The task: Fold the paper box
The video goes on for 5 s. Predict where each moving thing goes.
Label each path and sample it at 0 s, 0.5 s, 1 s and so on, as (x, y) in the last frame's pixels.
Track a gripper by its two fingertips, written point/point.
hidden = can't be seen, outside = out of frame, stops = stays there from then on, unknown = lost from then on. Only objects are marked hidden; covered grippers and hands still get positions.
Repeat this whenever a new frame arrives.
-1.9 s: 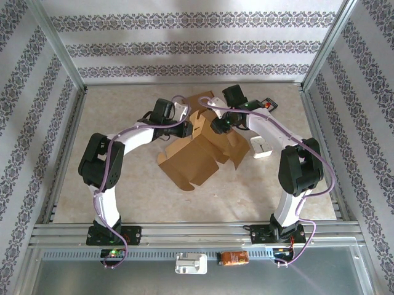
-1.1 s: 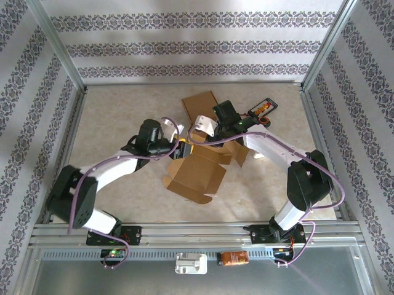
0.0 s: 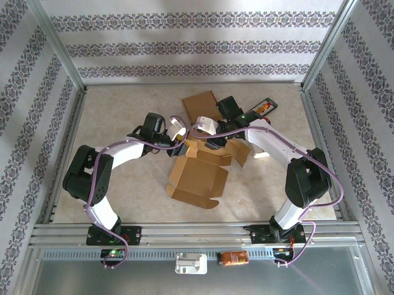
foldable brown cardboard box: (204, 167) (202, 165) (199, 164) (198, 162) (198, 161) (197, 160) (197, 160) (198, 159) (199, 158) stops
robot's left gripper: (186, 143)/(189, 148) (190, 140)/(191, 141) (191, 137)/(194, 140) (189, 134)/(192, 136) (191, 135)/(192, 136) (184, 132)/(190, 135) (175, 130)/(189, 136) (171, 114)/(184, 113) (185, 123)/(192, 120) (181, 128)/(187, 125) (182, 127)/(188, 124)
robot's right gripper: (206, 144)/(208, 138) (205, 141)/(208, 135) (204, 141)/(207, 135) (204, 139)/(207, 134) (202, 139)/(207, 131) (218, 111)/(228, 112) (218, 130)/(229, 137) (219, 131)/(230, 140) (215, 129)/(222, 134) (210, 126)/(219, 131) (222, 137)/(235, 143)

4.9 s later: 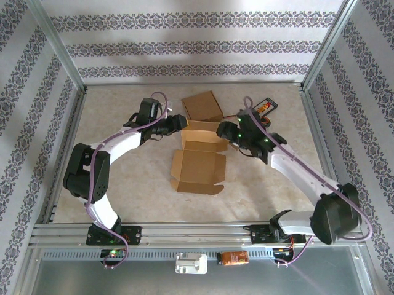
robot's left gripper: (182, 127)/(188, 124) (182, 127)/(188, 124) (182, 126)/(188, 124) (182, 126)/(188, 124) (182, 126)/(189, 124) (182, 126)/(189, 123) (182, 124)/(189, 122) (164, 115)/(179, 114) (210, 165)/(210, 165) (215, 168)/(215, 168) (216, 166)/(216, 166)
robot's right gripper: (220, 130)/(232, 136) (216, 144)/(231, 150) (213, 139)/(222, 143) (206, 141)/(218, 144) (237, 135)/(258, 133) (229, 134)/(237, 131) (225, 134)/(226, 134) (231, 133)/(231, 133) (230, 134)/(231, 134) (229, 134)/(230, 134) (225, 135)/(227, 136)

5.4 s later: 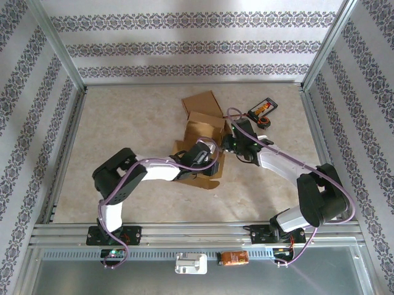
foldable brown cardboard box: (201, 151) (199, 149) (198, 147) (199, 145) (204, 142) (202, 143) (201, 144) (200, 144) (200, 143) (200, 144) (208, 147)
robot's left gripper: (212, 165)/(217, 166) (178, 132)/(188, 132) (175, 127)/(181, 127) (200, 169)/(200, 169) (206, 166)/(206, 166) (210, 162)/(211, 163) (189, 124)/(198, 123) (174, 116)/(184, 112) (184, 111)/(192, 106) (186, 112)/(191, 109) (188, 120)/(193, 116)
robot's right gripper: (224, 142)/(227, 142) (226, 145)/(229, 146) (227, 143)/(229, 144) (227, 141)/(229, 141) (224, 139)/(227, 140) (218, 142)/(221, 143) (218, 143)/(221, 144) (218, 143)/(221, 144) (218, 143)/(221, 144) (218, 143)/(221, 143) (212, 135)/(217, 137)

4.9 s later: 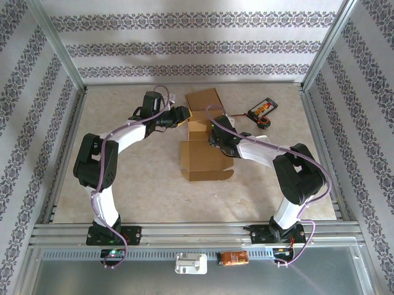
foldable brown cardboard box: (207, 146) (210, 147) (210, 146) (210, 146) (210, 147) (213, 145) (214, 143) (212, 144) (208, 145) (201, 150) (189, 154)
robot's left gripper: (187, 118)/(192, 115) (186, 121)/(191, 118) (186, 121)/(192, 118) (186, 120)/(192, 118) (187, 120)/(193, 118) (188, 121)/(193, 119) (188, 121)/(193, 119) (184, 122)/(189, 120) (183, 121)/(189, 119) (174, 124)/(184, 120) (162, 121)/(175, 119)
robot's right gripper: (213, 137)/(218, 138) (204, 138)/(216, 139) (235, 132)/(255, 125) (231, 133)/(241, 121) (222, 132)/(228, 120) (218, 125)/(222, 117) (219, 116)/(221, 114) (213, 122)/(217, 121) (210, 120)/(215, 119) (208, 128)/(210, 127) (201, 139)/(210, 136)

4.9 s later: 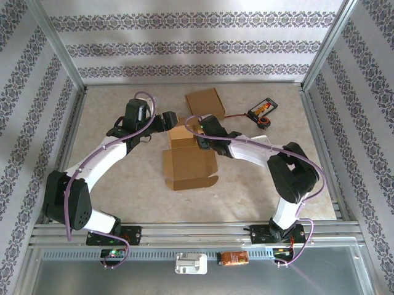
foldable brown cardboard box: (189, 154) (189, 151) (189, 148) (190, 145) (190, 145) (214, 146) (225, 149) (216, 154) (211, 156) stops
robot's left gripper: (163, 121)/(176, 118) (160, 122)/(174, 120) (165, 123)/(176, 120) (167, 122)/(176, 120) (169, 124)/(178, 121) (154, 113)/(169, 110) (131, 125)/(149, 124) (134, 127)/(152, 125) (153, 132)/(169, 132) (179, 134)/(191, 140) (187, 132)/(193, 137)
robot's right gripper: (201, 139)/(210, 136) (201, 134)/(205, 133) (201, 132)/(205, 131) (203, 126)/(205, 125) (203, 123)/(206, 123) (209, 122)/(210, 122) (197, 155)/(197, 155) (195, 163)/(186, 157) (199, 140)/(211, 121) (235, 147)/(254, 148) (235, 144)/(241, 144)

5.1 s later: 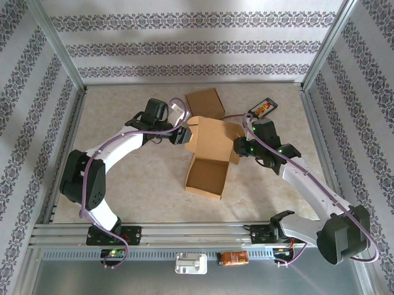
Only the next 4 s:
foldable brown cardboard box: (212, 155) (204, 137) (208, 141) (213, 146) (215, 152) (217, 157) (218, 163) (218, 165) (216, 161)
robot's left gripper: (188, 133)/(192, 136) (185, 123)/(185, 123) (186, 130)/(186, 130) (194, 145)/(194, 145) (199, 148)/(199, 148) (201, 149)/(201, 149) (202, 149)/(202, 149) (197, 147)/(202, 150) (174, 138)/(184, 142)
robot's right gripper: (236, 144)/(240, 143) (225, 126)/(226, 126) (221, 122)/(222, 122) (225, 140)/(229, 139) (227, 137)/(250, 134) (222, 143)/(239, 124) (226, 143)/(231, 134) (223, 140)/(223, 139) (217, 136)/(217, 136)

